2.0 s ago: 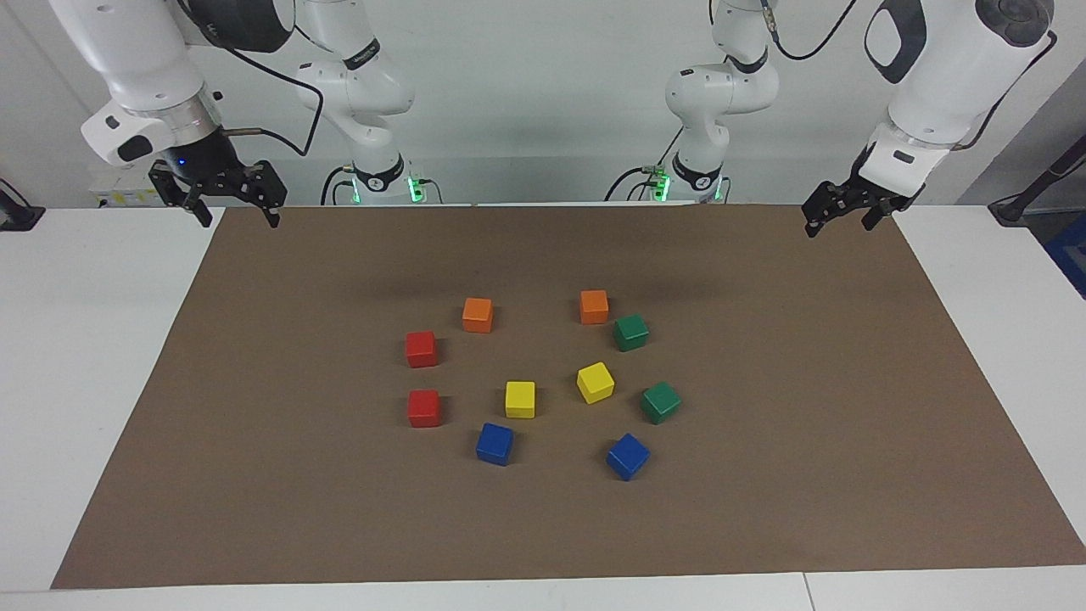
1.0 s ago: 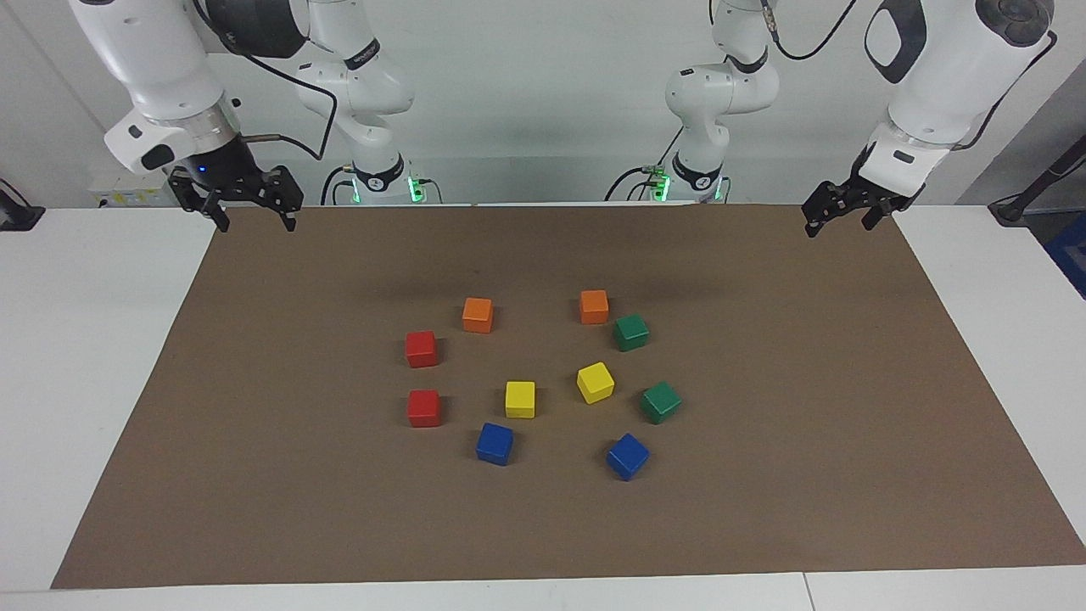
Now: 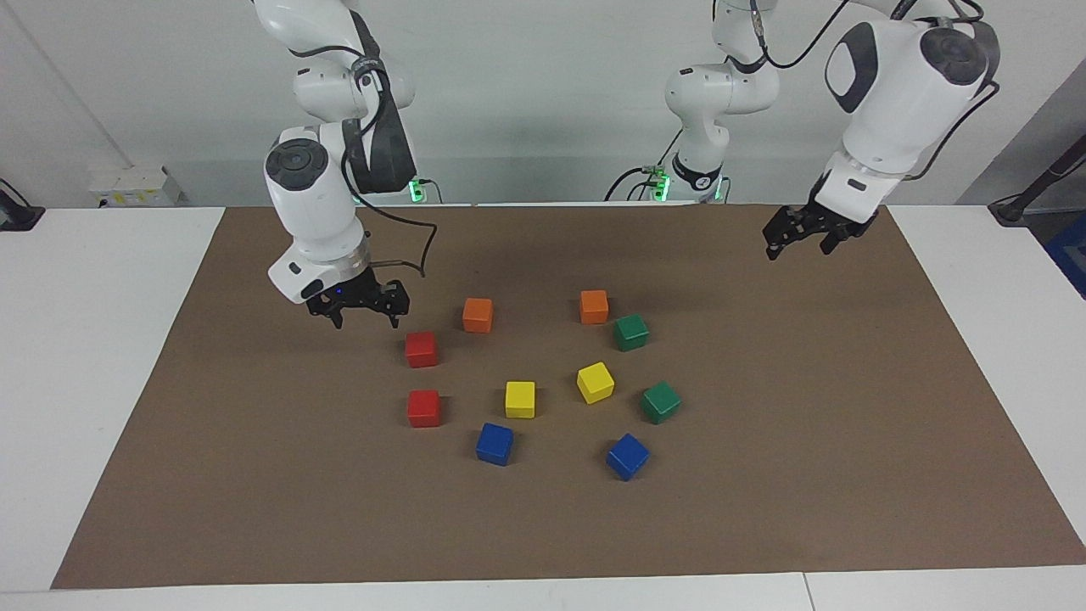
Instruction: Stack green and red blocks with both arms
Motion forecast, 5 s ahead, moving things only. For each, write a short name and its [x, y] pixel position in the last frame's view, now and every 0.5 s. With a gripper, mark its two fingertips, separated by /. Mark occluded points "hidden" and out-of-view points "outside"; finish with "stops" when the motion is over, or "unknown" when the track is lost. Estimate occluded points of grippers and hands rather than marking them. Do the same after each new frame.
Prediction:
red block: [421, 348] [421, 348] [421, 348] [421, 348] [421, 348] [421, 348] [420, 348] [401, 351] [340, 356] [299, 356] [299, 368]
green block: [631, 333] [631, 333] [631, 333] [631, 333] [631, 333] [631, 333] [631, 333] [645, 331] [695, 326] [764, 332] [808, 341]
robot's left gripper: [771, 256]/[820, 250] [691, 300]/[737, 289] [642, 319]/[685, 307] [627, 325]/[667, 312] [605, 332]/[643, 317] [607, 335]/[645, 320] [607, 341]/[645, 325] [613, 339]/[636, 329] [678, 329]/[702, 321] [748, 331]/[774, 329] [790, 340]/[816, 338]
robot's right gripper: [342, 325]/[394, 325] [369, 340]/[420, 340] [388, 339]/[437, 337] [395, 342]/[441, 337] [396, 342]/[442, 337] [394, 347]/[440, 342] [394, 350]/[439, 345] [403, 351]/[430, 349] [326, 356]/[355, 353] [285, 355]/[314, 352] [285, 366]/[314, 363]

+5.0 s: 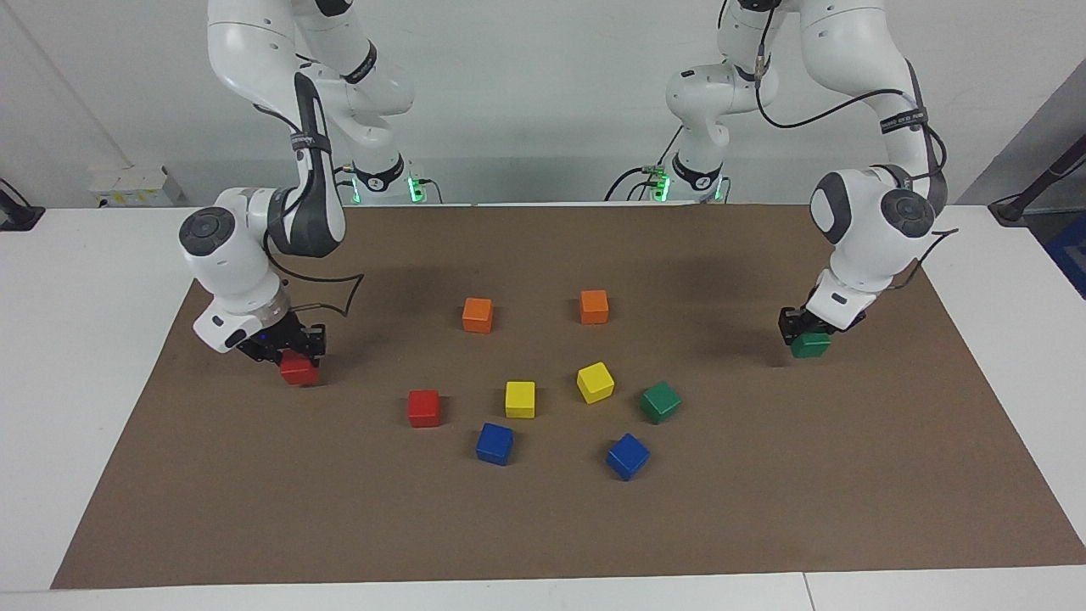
green block: [809, 341] [801, 346] [793, 351] [787, 353] stops
robot's left gripper: [791, 340]/[817, 338] [779, 350]/[803, 348] [777, 351]/[801, 349] [769, 352]/[793, 350] [764, 352]/[805, 348] [754, 368]/[796, 357] [676, 407]/[713, 384] [657, 413]/[692, 388] [641, 420]/[676, 395] [646, 425]/[680, 399] [652, 413]/[672, 398]
robot's right gripper: [285, 366]/[314, 364] [285, 370]/[314, 368] [291, 373]/[319, 370] [291, 373]/[319, 370] [291, 373]/[319, 370] [292, 373]/[320, 370] [280, 371]/[328, 366] [290, 372]/[341, 366] [326, 369]/[381, 361] [381, 369]/[434, 364] [384, 391]/[436, 387]

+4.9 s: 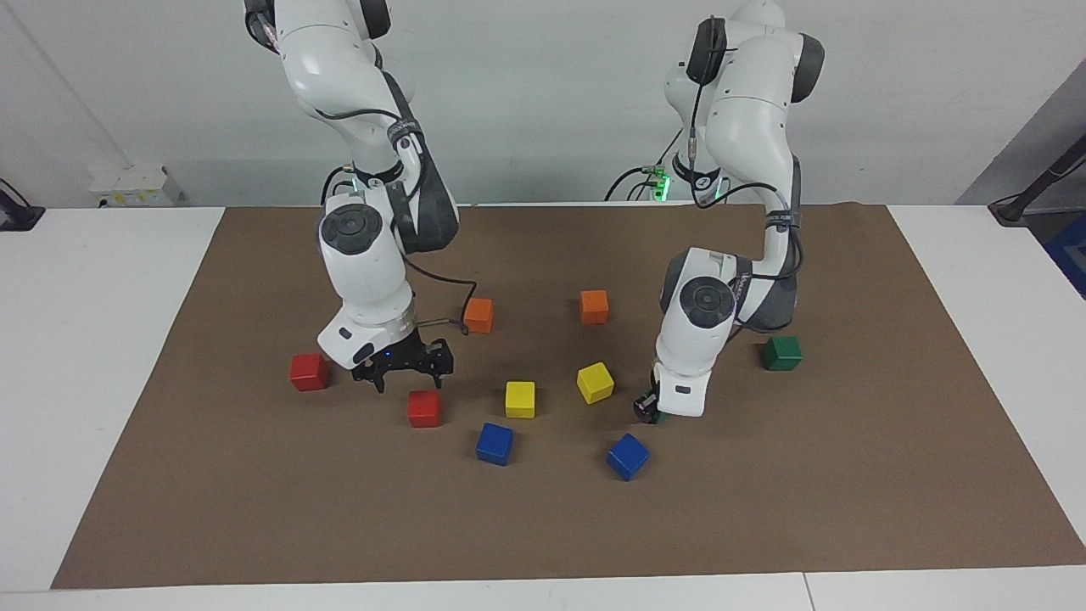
red block: [424, 407] [424, 407] [424, 407] [420, 405] [391, 397] [316, 379] [290, 373] stops
green block: [660, 402] [682, 368] [776, 328] [792, 333] stops
robot's left gripper: [651, 419]/[672, 403] [671, 387]/[693, 372] [762, 333]/[789, 328] [780, 344]/[807, 343] [783, 347]/[810, 347] [780, 348]/[807, 348] [784, 348]/[810, 347] [783, 348]/[809, 347] [782, 349]/[808, 348] [782, 349]/[808, 348] [772, 348]/[814, 346]
robot's right gripper: [383, 388]/[435, 385] [388, 399]/[440, 395] [396, 415]/[446, 411] [402, 418]/[445, 414] [387, 404]/[417, 402] [266, 384]/[299, 379] [279, 380]/[310, 376] stops

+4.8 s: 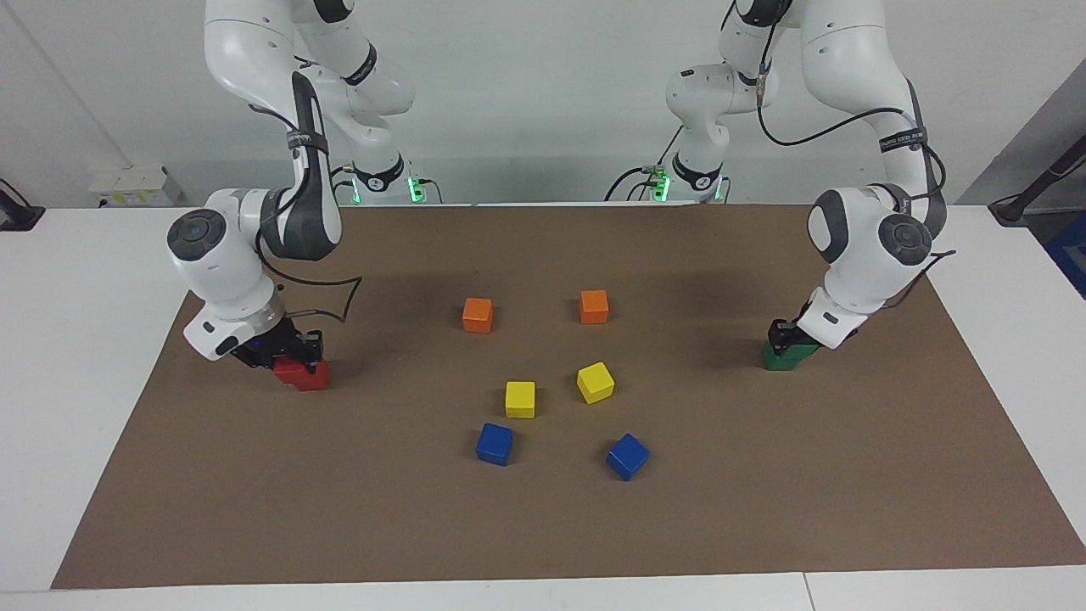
robot's left gripper: [779, 350]/[809, 349] [770, 348]/[815, 346] [791, 327]/[840, 324] [814, 280]/[866, 275] [812, 271]/[864, 266] [810, 267]/[862, 262] [815, 261]/[866, 256] [816, 261]/[866, 256] [816, 262]/[867, 257] [817, 262]/[868, 258] [822, 258]/[876, 254]
robot's right gripper: [281, 372]/[310, 370] [284, 370]/[313, 368] [286, 368]/[315, 366] [287, 367]/[315, 365] [287, 367]/[315, 365] [286, 367]/[315, 365] [274, 365]/[324, 362] [277, 371]/[329, 367] [267, 325]/[326, 320] [232, 215]/[298, 213] [219, 205]/[285, 204]

